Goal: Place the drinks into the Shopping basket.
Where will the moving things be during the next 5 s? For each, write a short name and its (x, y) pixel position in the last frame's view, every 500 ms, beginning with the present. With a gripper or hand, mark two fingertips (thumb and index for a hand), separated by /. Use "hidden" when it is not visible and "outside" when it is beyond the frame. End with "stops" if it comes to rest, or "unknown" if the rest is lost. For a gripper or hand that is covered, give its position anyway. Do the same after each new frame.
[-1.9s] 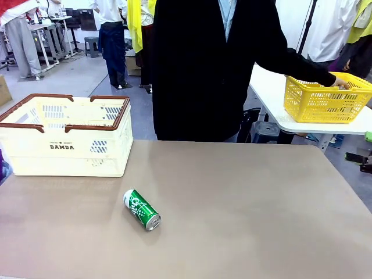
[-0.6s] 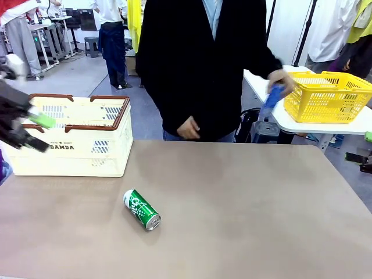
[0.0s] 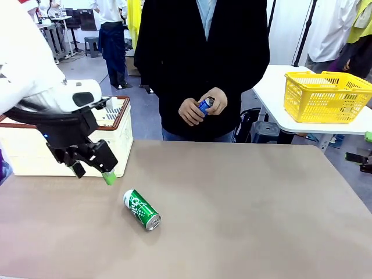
blue drink can: (201, 109) (219, 127) (237, 145) (252, 159) stops
hand on the left: (201, 105)/(204, 116) (220, 122)/(224, 134) (240, 140)/(243, 152) (256, 154)/(260, 166) (256, 154)/(262, 167) (255, 153)/(260, 166) (250, 150)/(252, 161) (246, 147)/(243, 157) (204, 141)/(200, 148) outside outside
hand on the right: (199, 102)/(206, 110) (214, 115)/(220, 122) (229, 127)/(234, 133) (241, 138)/(245, 142) (241, 138)/(245, 142) (240, 137)/(245, 141) (239, 137)/(244, 142) (239, 137)/(243, 142) (234, 140)/(239, 143) (222, 141)/(227, 145) (217, 141)/(222, 144)
robot's left gripper: (110, 181)/(82, 175) (112, 176)/(84, 174) (135, 188)/(105, 182) (150, 203)/(117, 199) (151, 206)/(118, 204) (150, 205)/(118, 206) (155, 199)/(125, 213) (154, 200)/(126, 215) (151, 203)/(123, 215) (152, 207)/(130, 217) (150, 209)/(133, 216)

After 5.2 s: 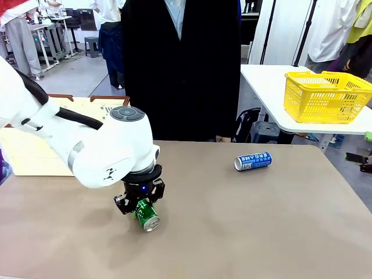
green soda can: (145, 212) (114, 157) (82, 102) (82, 97) (89, 103) (96, 111) (99, 121) (100, 141) (103, 149) stops
robot's left gripper: (152, 208)/(135, 216) (148, 161)/(127, 163) (90, 90)/(71, 91) (95, 91)/(76, 92) (97, 99)/(80, 99) (106, 116)/(91, 117) (108, 127)/(93, 129) (112, 128)/(93, 130) (114, 118)/(90, 120) (101, 91)/(77, 101) (4, 94)/outside

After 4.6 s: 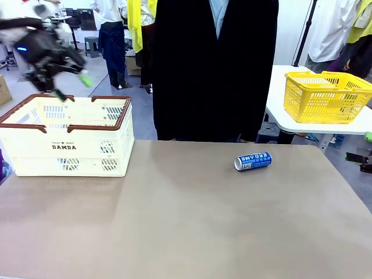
green soda can: hidden hidden hidden hidden (341, 48) (270, 73) (207, 99) (199, 134) (196, 203) (194, 222) (193, 222)
hand on the left: outside outside outside outside (184, 139)/(179, 144) (196, 119)/(197, 127) (204, 100)/(208, 116) (206, 127)/(195, 145) (206, 198)/(188, 212) (207, 219)/(184, 230) (207, 217)/(183, 229)
hand on the right: outside outside outside (339, 86)/(351, 86) (336, 52)/(352, 49) (268, 61)/(276, 67) (220, 90)/(216, 98) (229, 137)/(235, 141) (241, 141)/(246, 143) (236, 140)/(241, 142) (236, 140)/(241, 142)
robot's left gripper: (88, 86)/(65, 100) outside outside stops
robot's right gripper: (345, 155)/(364, 135) (345, 155)/(364, 135) (345, 155)/(364, 135) (345, 155)/(364, 135) (334, 162)/(335, 145) (323, 160)/(302, 155) (315, 157)/(296, 154) (288, 151)/(269, 151) (303, 153)/(290, 151) outside (339, 152)/(329, 142)

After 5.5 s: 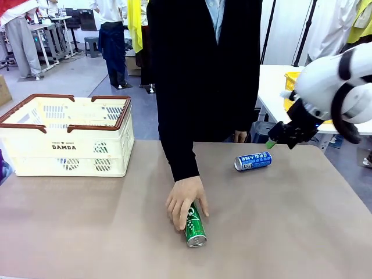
blue drink can: (253, 161) (253, 161) (253, 161) (253, 161) (253, 161) (253, 161) (253, 161) (253, 159) (256, 159) (270, 165) (295, 184)
hand on the left: (208, 215)/(182, 228) (195, 149)/(176, 157) outside outside outside outside outside outside (183, 139)/(178, 144) (176, 139)/(172, 144) (168, 139)/(164, 144)
hand on the right: (236, 141)/(241, 142) (234, 141)/(239, 144) (219, 141)/(224, 145) (216, 141)/(221, 144) (219, 141)/(224, 145) (225, 141)/(230, 145) outside outside outside (238, 141)/(242, 145) (230, 141)/(235, 144)
robot's right gripper: (289, 148)/(269, 146) (289, 148)/(268, 147) (273, 148)/(264, 154) (265, 144)/(273, 157) (267, 149)/(275, 162) (258, 149)/(266, 164) (248, 155)/(256, 170) (250, 160)/(256, 169) (253, 166)/(257, 172) (269, 176)/(269, 181) (289, 197)/(285, 199)

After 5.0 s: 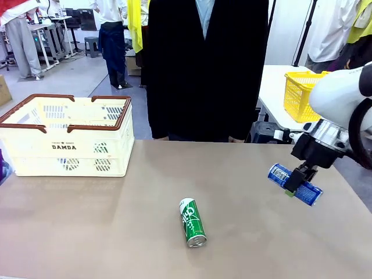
blue drink can: (295, 184) (287, 185) (238, 168) (187, 166) (166, 160) (163, 169) (165, 173) (166, 178) stops
robot's right gripper: (289, 197)/(285, 199) (284, 198)/(280, 200) (235, 179)/(226, 175) (184, 177)/(174, 172) (168, 171)/(157, 167) (166, 184)/(156, 181) (169, 186)/(158, 184) (174, 183)/(153, 180) (176, 182)/(151, 179) (176, 181)/(151, 178) (198, 161)/(169, 153)

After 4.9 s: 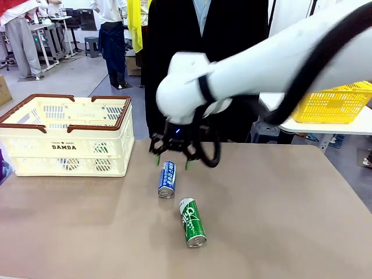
robot's left gripper: outside outside outside outside (49, 96)/(39, 121) (166, 120)/(137, 123) (171, 148)/(142, 145) (173, 154)/(146, 152) (177, 171)/(152, 168) (177, 184)/(152, 180) (176, 186)/(157, 183)
robot's right gripper: (188, 168)/(160, 162) (262, 150)/(240, 125) (371, 169)/outside (355, 168)/(356, 132) stops

